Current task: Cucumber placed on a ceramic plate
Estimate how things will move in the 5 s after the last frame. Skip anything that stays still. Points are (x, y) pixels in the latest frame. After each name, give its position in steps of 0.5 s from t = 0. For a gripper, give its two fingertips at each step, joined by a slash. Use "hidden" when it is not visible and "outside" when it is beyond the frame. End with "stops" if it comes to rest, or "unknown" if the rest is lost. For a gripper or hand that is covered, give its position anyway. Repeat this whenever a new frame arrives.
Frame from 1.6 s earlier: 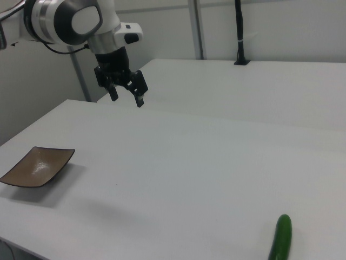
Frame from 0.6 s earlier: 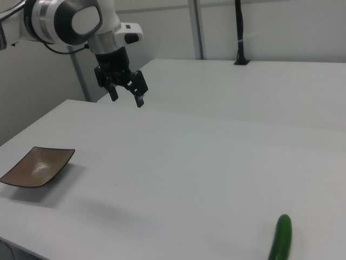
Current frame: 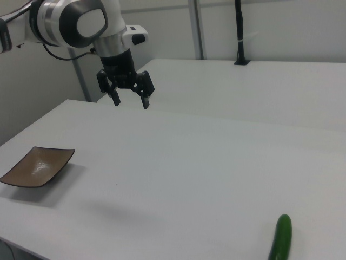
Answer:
green cucumber: (282, 242) (282, 242) (282, 242) (282, 242) (282, 242) (282, 242) (282, 242) (282, 242) (269, 228) (248, 204) (226, 181)
gripper: (146, 107)/(120, 105) (147, 109)/(120, 107) (166, 113)/(138, 111) (228, 130)/(197, 129) (271, 169)/(239, 164) (283, 209)/(249, 203) (299, 236)/(264, 230) (298, 248)/(264, 241) (290, 251)/(274, 248) (284, 245)/(268, 243) (251, 199)/(235, 198)

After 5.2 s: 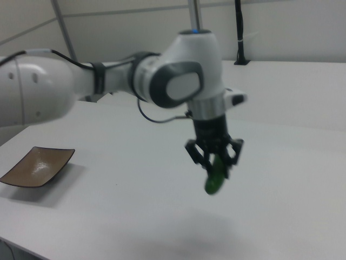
green cucumber: (217, 171) (167, 136) (115, 120) (83, 132) (55, 148) (36, 161) (40, 168) stops
gripper: (230, 179)/(214, 178) (175, 139)/(161, 139) (125, 125)/(113, 126) (61, 131)/(50, 131) (42, 148)/(33, 147) (41, 166)/(33, 164) (46, 167)/(30, 163) (48, 152)/(30, 148) (61, 118)/(44, 113) (86, 108)/(72, 100) (118, 112)/(99, 105)

